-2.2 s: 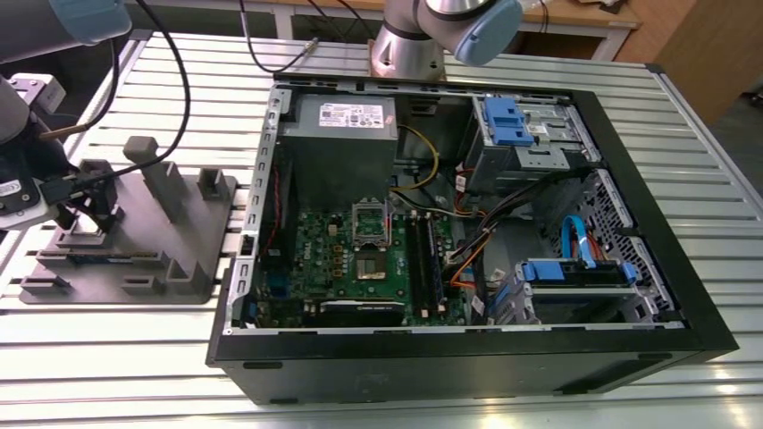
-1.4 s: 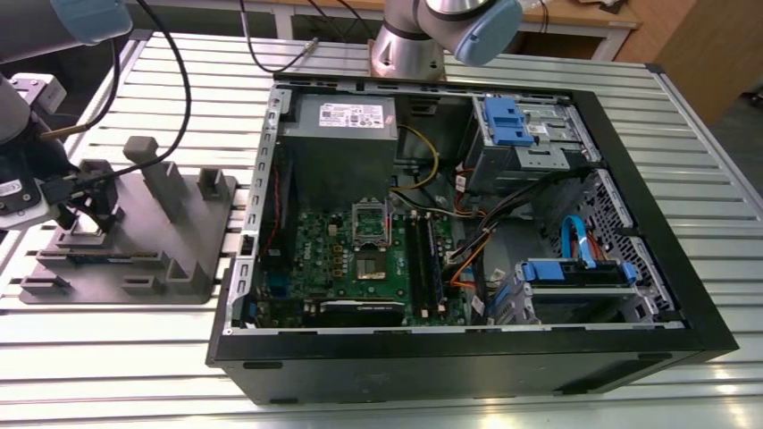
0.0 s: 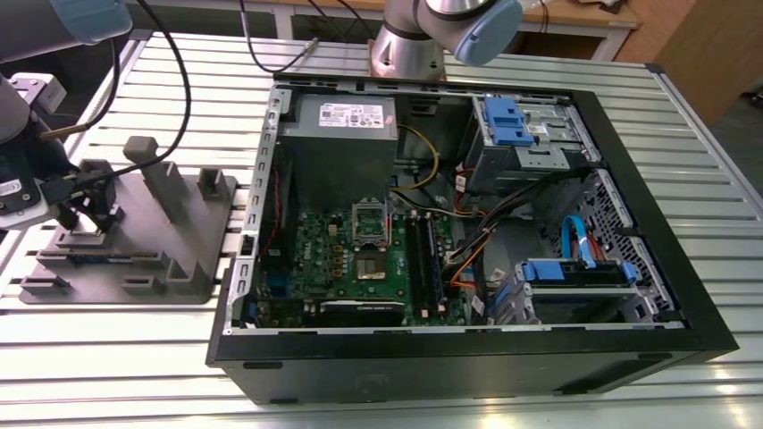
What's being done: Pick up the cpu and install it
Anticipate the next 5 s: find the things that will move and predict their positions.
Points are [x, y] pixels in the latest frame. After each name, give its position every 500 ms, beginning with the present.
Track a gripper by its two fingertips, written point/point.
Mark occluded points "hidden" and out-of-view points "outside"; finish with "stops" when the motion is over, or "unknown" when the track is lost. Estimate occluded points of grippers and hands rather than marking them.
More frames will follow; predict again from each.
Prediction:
silver cpu chip: [83, 231] [81, 229] [79, 226] [77, 224] [75, 222] [75, 221] [74, 221] [72, 219] [70, 216] [67, 213] [63, 208]
gripper: [111, 240]/[82, 240] [111, 240]/[82, 240] [109, 238]/[80, 238] [105, 234]/[76, 234] [102, 230]/[72, 230] [101, 230]/[72, 229] [101, 229]/[71, 229] [99, 228]/[69, 227] [97, 225]/[66, 225] [94, 222]/[64, 222] [91, 218]/[59, 217]

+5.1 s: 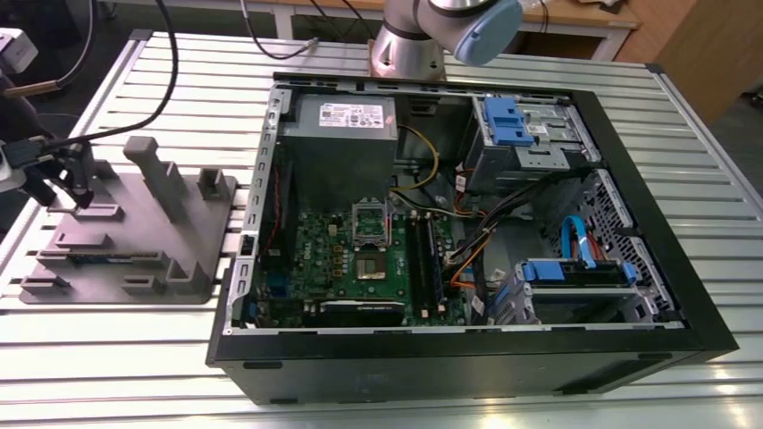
silver cpu chip: [62, 207] [55, 201] [49, 194] [44, 189] [40, 186] [39, 185] [35, 182] [31, 177] [26, 172] [23, 168] [21, 166]
gripper: [90, 217]/[58, 216] [84, 210]/[51, 209] [78, 203]/[45, 203] [72, 197]/[39, 197] [71, 195]/[37, 195] [70, 195]/[36, 194] [67, 191]/[33, 191] [62, 186]/[28, 186] [57, 180]/[21, 179] stops

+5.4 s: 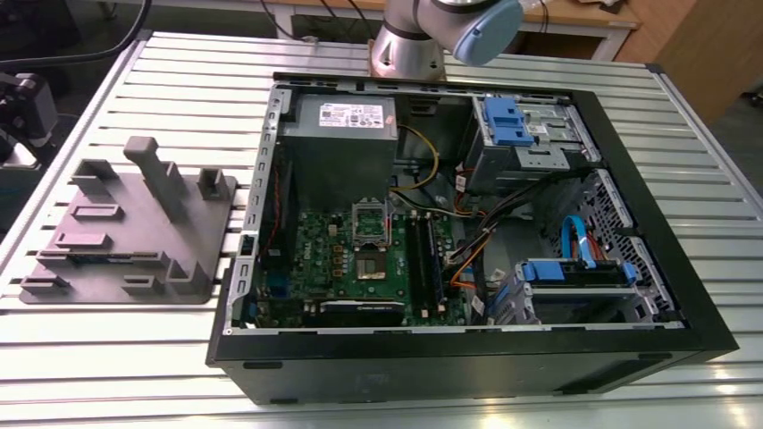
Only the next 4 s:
silver cpu chip: [19, 164] [15, 159] [11, 155] [7, 151] [4, 147] [2, 144] [1, 142] hidden hidden
gripper: [52, 174]/[15, 173] [47, 168]/[10, 168] [41, 162]/[4, 161] [36, 156]/outside [36, 156]/outside [35, 154]/outside [29, 148]/outside [23, 141]/outside [16, 133]/outside

